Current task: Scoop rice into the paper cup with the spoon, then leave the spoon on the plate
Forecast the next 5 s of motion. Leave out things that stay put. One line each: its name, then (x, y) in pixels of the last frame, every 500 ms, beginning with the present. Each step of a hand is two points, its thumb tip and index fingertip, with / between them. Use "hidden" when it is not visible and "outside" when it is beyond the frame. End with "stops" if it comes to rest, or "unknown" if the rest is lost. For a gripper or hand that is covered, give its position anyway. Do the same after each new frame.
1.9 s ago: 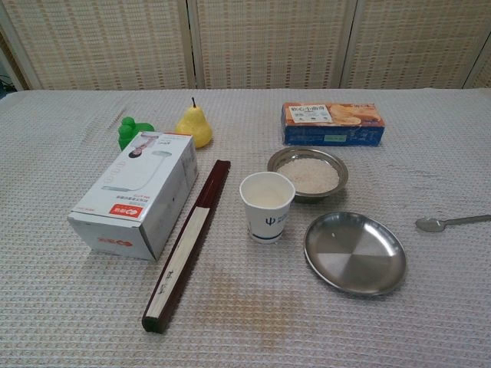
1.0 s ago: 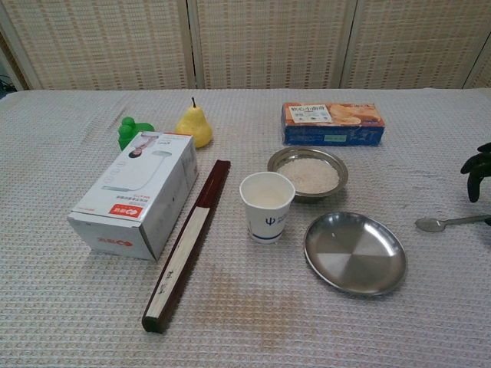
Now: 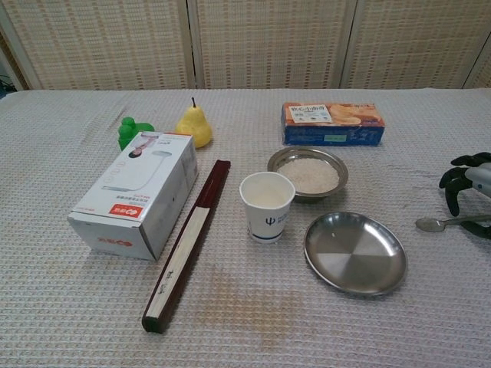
metal spoon: (451, 222) (453, 223) (452, 221) (448, 221) (446, 219) (437, 180) (383, 139) (343, 138) (329, 153) (323, 166) (318, 169)
right robot hand: (460, 222)/(455, 214) (460, 225)/(456, 219) (459, 223)/(454, 216) (456, 223)/(450, 216) (454, 222)/(449, 214) (445, 184)/(440, 176) (395, 139)/(389, 131) (355, 135)/(348, 128) (340, 152)/(331, 144) (334, 165)/(327, 158) (331, 169)/(326, 161)

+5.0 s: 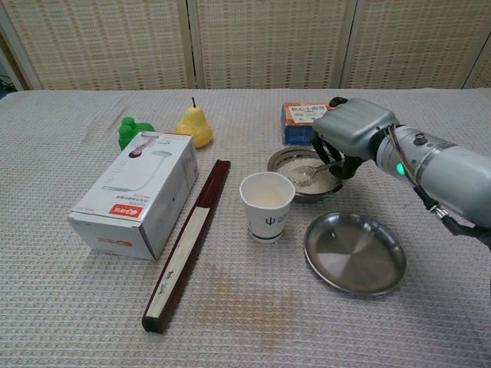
metal spoon: (318, 169) (335, 166) (324, 154) (300, 160) (283, 167) (274, 168) (267, 155) (272, 151) (295, 152) (367, 219) (356, 253)
right robot hand: (331, 169)/(326, 161) (346, 169)/(343, 163) (336, 156)/(332, 149) (314, 162)/(310, 154) (299, 166)/(293, 158) (287, 163)/(278, 156) (276, 150)/(267, 145) (282, 148)/(272, 143) (313, 145)/(304, 137) (377, 222)/(370, 214) (367, 253)/(359, 245)

